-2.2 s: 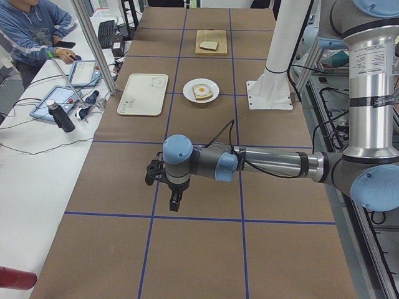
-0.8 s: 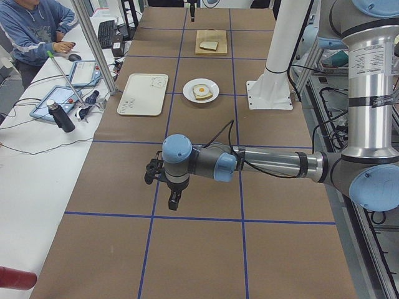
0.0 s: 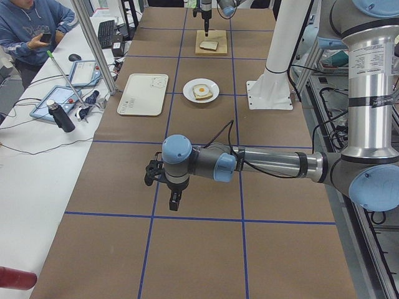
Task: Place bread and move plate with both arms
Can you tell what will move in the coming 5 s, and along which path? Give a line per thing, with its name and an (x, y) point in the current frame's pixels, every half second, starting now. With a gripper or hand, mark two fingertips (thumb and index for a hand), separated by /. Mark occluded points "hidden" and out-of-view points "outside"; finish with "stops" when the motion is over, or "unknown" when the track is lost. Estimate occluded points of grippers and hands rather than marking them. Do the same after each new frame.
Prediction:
plain bread slice: (209, 45) (209, 45) (209, 45) (209, 45) (209, 45) (209, 45) (207, 44) (206, 41) (204, 46) (203, 60) (202, 73)
hand on the right: (57, 38)/(59, 44) (54, 38)/(56, 44) (50, 33)/(51, 41) (46, 30)/(46, 39) (47, 31)/(45, 41) stops
robot's left gripper: (175, 207)/(181, 186) (176, 207)/(181, 186) (176, 208)/(181, 187) (176, 208)/(181, 187) (176, 208)/(181, 187) (176, 208)/(181, 187) (175, 207)/(180, 186) (174, 203)/(179, 182) (173, 201)/(178, 180) (170, 199)/(176, 178) (170, 199)/(176, 178)
robot's right gripper: (207, 38)/(207, 33) (208, 43)/(209, 38) (209, 44)/(210, 39) (210, 45)/(210, 42) (210, 45)/(210, 42) (210, 44)/(210, 44) (211, 43)/(211, 43) (206, 36)/(206, 36) (197, 40)/(197, 40) (195, 60)/(195, 60) (201, 73)/(201, 73)

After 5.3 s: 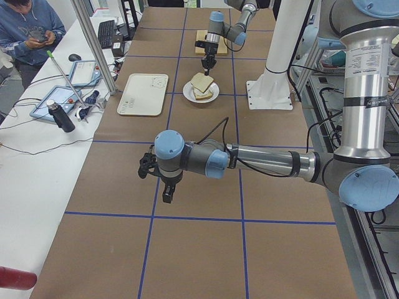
robot's left gripper: (170, 198)/(176, 178) (169, 198)/(175, 177) (169, 197)/(175, 177) (169, 198)/(175, 177) (169, 198)/(176, 177) (170, 197)/(176, 177) (170, 197)/(176, 177) (170, 197)/(176, 176) (168, 194)/(173, 174) (166, 167)/(169, 148) (177, 128)/(177, 112)
robot's right gripper: (205, 77)/(206, 77) (207, 79)/(207, 79) (209, 82)/(209, 82) (211, 84)/(211, 84) (208, 84)/(209, 84) (208, 85)/(209, 85) (208, 86)/(208, 86) (208, 86)/(208, 86) (205, 83)/(212, 86) (197, 77)/(204, 77) (186, 62)/(191, 59)

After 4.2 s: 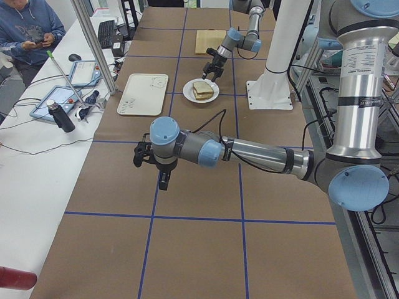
robot's left gripper: (165, 188)/(170, 167) (169, 153)/(170, 135) (184, 119)/(182, 104) (192, 110)/(189, 95) (203, 105)/(200, 92) (206, 105)/(204, 93) (207, 104)/(205, 95) (207, 105)/(205, 96) (207, 104)/(206, 97) (207, 100)/(206, 99) (207, 97)/(207, 96)
robot's right gripper: (203, 81)/(211, 84) (192, 72)/(199, 71) (184, 57)/(189, 54) (182, 51)/(185, 48) (179, 45)/(182, 42) stops

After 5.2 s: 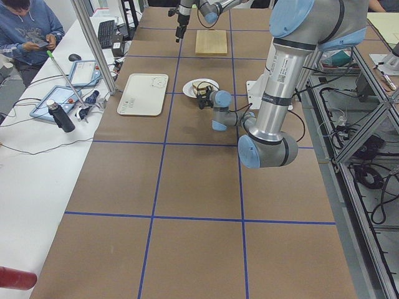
plain bread slice: (202, 86) (186, 79) (169, 76) (149, 82) (146, 85) (145, 87) stops
white round plate: (201, 88) (186, 81) (169, 79) (150, 86) (147, 89) (145, 91) stops
bread slice with fried egg: (202, 90) (187, 84) (171, 81) (151, 87) (148, 90) (147, 92) stops
hand on the left: (37, 44)/(41, 48) (39, 43)/(43, 47) (39, 44)/(45, 47) (38, 47)/(45, 49) (39, 47)/(46, 50) (40, 48)/(47, 51) (41, 47)/(46, 50) (40, 44)/(44, 47) (33, 46)/(39, 48) (30, 55)/(35, 58) (30, 59)/(35, 63)
hand on the right: (48, 37)/(46, 47) (47, 37)/(46, 46) (47, 36)/(46, 46) (46, 37)/(47, 48) (45, 38)/(48, 47) (44, 39)/(50, 46) (42, 37)/(49, 43) (37, 30)/(45, 36) (38, 36)/(44, 44) (38, 39)/(44, 47) (39, 43)/(45, 49)
robot's left gripper: (206, 95)/(206, 94) (194, 87)/(194, 86) (173, 87)/(173, 87) (159, 92)/(159, 91) (156, 93)/(155, 92) (156, 96)/(154, 91) (162, 95)/(157, 86) (164, 107)/(159, 94) (144, 140)/(143, 124) (128, 167)/(137, 152) (145, 169)/(154, 153)
robot's right gripper: (177, 44)/(181, 40) (177, 43)/(181, 40) (177, 42)/(181, 39) (177, 41)/(181, 37) (178, 40)/(182, 37) (178, 41)/(182, 37) (177, 41)/(182, 38) (176, 36)/(180, 32) (174, 27)/(177, 22) (175, 25)/(178, 21) (181, 23)/(181, 17)

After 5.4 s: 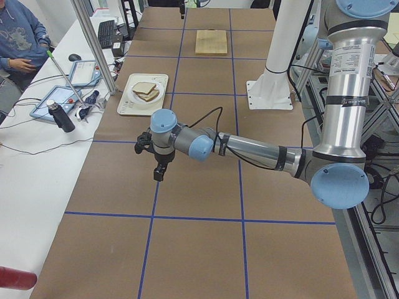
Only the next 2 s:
hand on the left: (31, 60)/(36, 67) (38, 60)/(43, 64) (42, 57)/(45, 62) (45, 54)/(47, 61) (48, 52)/(50, 59)
hand on the right: (41, 45)/(47, 50) (52, 43)/(54, 48) (51, 41)/(52, 47) (50, 40)/(49, 46) (48, 39)/(45, 46)
robot's left gripper: (162, 180)/(170, 163) (168, 186)/(176, 168) (168, 183)/(176, 165) (167, 181)/(176, 164) (166, 179)/(175, 162)

